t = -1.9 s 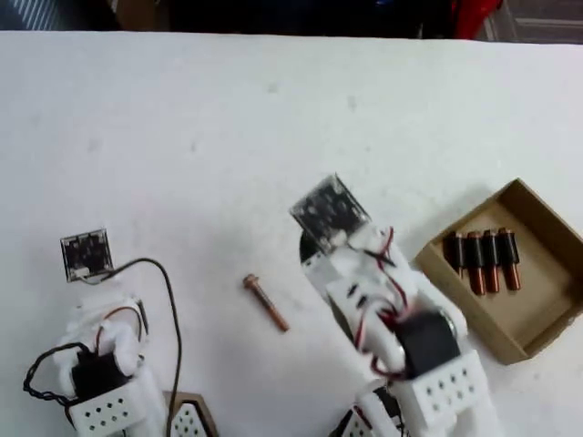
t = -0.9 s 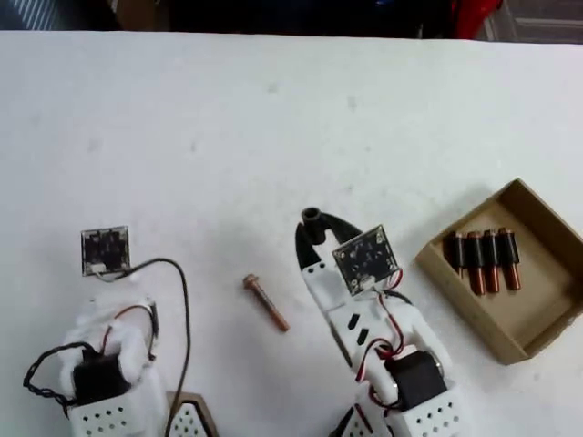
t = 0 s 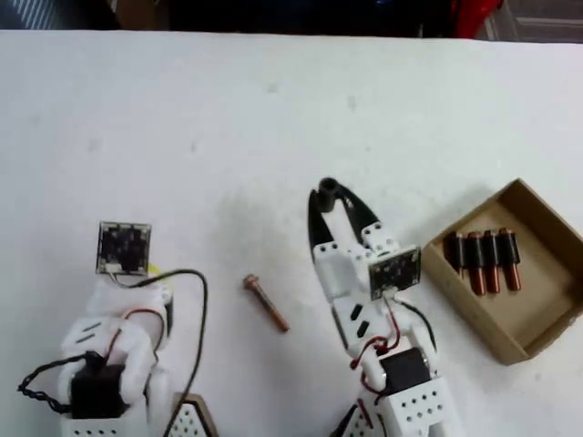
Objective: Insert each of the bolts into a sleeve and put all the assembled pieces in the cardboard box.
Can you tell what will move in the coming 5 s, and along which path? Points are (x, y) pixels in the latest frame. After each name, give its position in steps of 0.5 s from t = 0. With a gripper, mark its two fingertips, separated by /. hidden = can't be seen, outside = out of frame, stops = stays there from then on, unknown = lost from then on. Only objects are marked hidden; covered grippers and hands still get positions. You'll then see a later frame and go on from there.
black sleeve: (327, 195) (329, 192) (343, 188) (344, 188) (353, 187) stops
left gripper: (143, 290)/(171, 284) (135, 269)/(170, 269) (187, 266)/(217, 270) (233, 287)/(260, 279) (249, 295)/(274, 282) (254, 295)/(278, 282) (256, 292)/(279, 282) (259, 289)/(279, 281) (263, 289)/(281, 282) (260, 285)/(277, 278) (257, 283)/(272, 277)
right gripper: (313, 190)/(337, 184) (316, 187)/(339, 180) (331, 181)/(354, 178) (332, 182)/(355, 178) (340, 180)/(363, 177) stops

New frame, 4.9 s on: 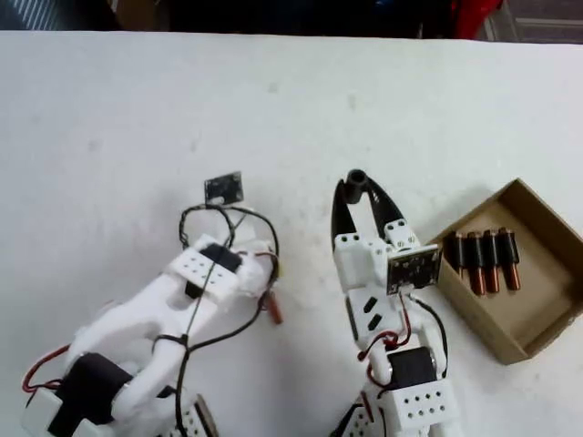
copper bolt: (269, 294) (265, 292) (261, 290) (235, 289) (210, 292) (197, 278) (187, 249) (177, 196) (208, 193) (219, 187) (245, 199)
black sleeve: (354, 187) (357, 186) (359, 186) (359, 186) (334, 196) (305, 209) (286, 216) (262, 230) (243, 250) (243, 251) (252, 243)
left gripper: (258, 284)/(273, 278) (255, 280)/(269, 276) (251, 277)/(265, 274) (229, 273)/(243, 273) (206, 274)/(221, 277) (193, 257)/(208, 261) (183, 224)/(200, 228) (169, 177)/(187, 178) (198, 175)/(220, 182) (208, 168)/(230, 177) (235, 180)/(258, 189)
right gripper: (342, 179)/(366, 176) (344, 179)/(368, 176) (346, 178)/(371, 176) (346, 178)/(371, 176) (322, 190)/(345, 184) (292, 205)/(314, 197) (271, 214)/(294, 203) (248, 229)/(270, 217) (229, 251)/(250, 236) (229, 252)/(251, 237) (239, 244)/(261, 229)

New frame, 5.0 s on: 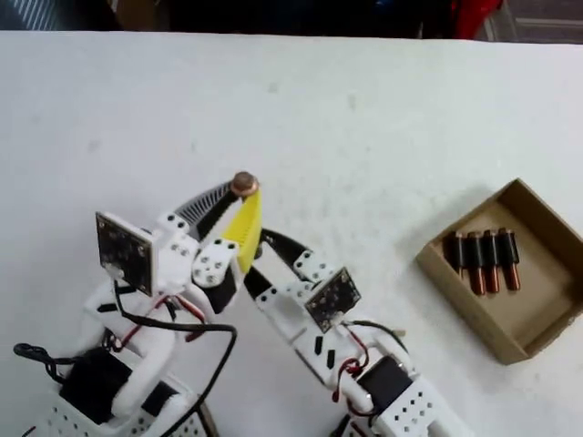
copper bolt: (245, 199) (242, 198) (239, 199) (246, 213) (250, 223) (252, 228) (255, 236) (266, 232) (307, 212) (371, 196) (424, 167)
black sleeve: (252, 243) (252, 241) (252, 238) (254, 237) (254, 236) (255, 235) (255, 235) (266, 230) (306, 210) (371, 196) (425, 165)
left gripper: (235, 180)/(258, 189) (231, 179)/(254, 188) (228, 180)/(251, 188) (236, 195)/(257, 204) (240, 207)/(262, 215) (240, 209)/(278, 220) (226, 198)/(285, 221) (165, 169)/(180, 175) (130, 186)/(135, 188) (128, 214)/(132, 215) (144, 258)/(150, 259)
right gripper: (239, 244)/(261, 229) (238, 241)/(259, 225) (237, 238)/(258, 223) (240, 237)/(261, 222) (240, 236)/(262, 221) (241, 235)/(263, 220) (240, 234)/(263, 220) (251, 228)/(274, 215) (292, 205)/(316, 196) (355, 187)/(387, 183) (408, 156)/(440, 156)

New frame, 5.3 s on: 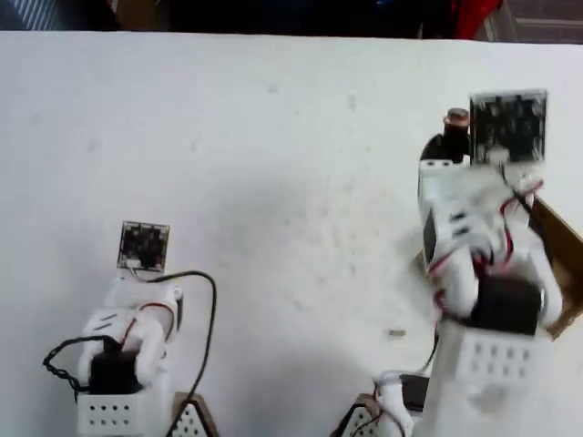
copper bolt: (454, 147) (484, 173) hidden hidden hidden hidden hidden hidden (537, 261) stops
black sleeve: (455, 144) (486, 164) hidden hidden hidden hidden hidden hidden (536, 251) stops
assembled copper bolt with black sleeve: hidden hidden hidden (509, 259) hidden (511, 270) hidden hidden (511, 270) stops
left gripper: (156, 287)/(163, 288) (162, 300)/(169, 301) (173, 305)/(180, 307) (173, 305)/(180, 307) (173, 305)/(180, 307) (172, 305)/(180, 306) (171, 304)/(178, 305) (165, 304)/(172, 304) stops
right gripper: (438, 135)/(469, 137) (477, 175)/(504, 177) (506, 218)/(527, 218) (519, 246)/(539, 243) (519, 250)/(544, 245) (504, 230)/(535, 225) (467, 196)/(503, 192) (432, 208)/(462, 204) (408, 227)/(427, 224) (397, 239)/(409, 237) (387, 254)/(396, 252)

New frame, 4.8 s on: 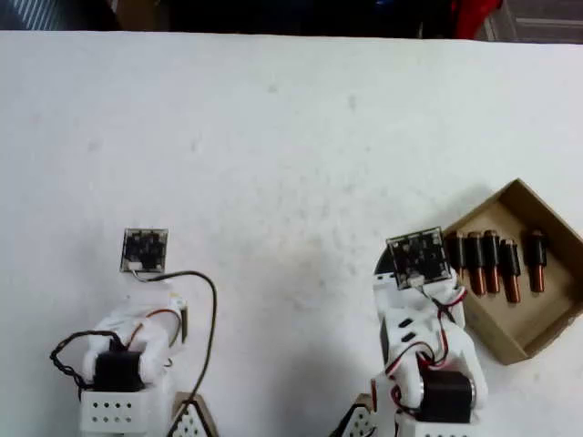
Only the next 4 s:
right gripper: (390, 246)/(399, 244) (384, 267)/(392, 265) (382, 289)/(391, 287) (386, 303)/(394, 302) stops

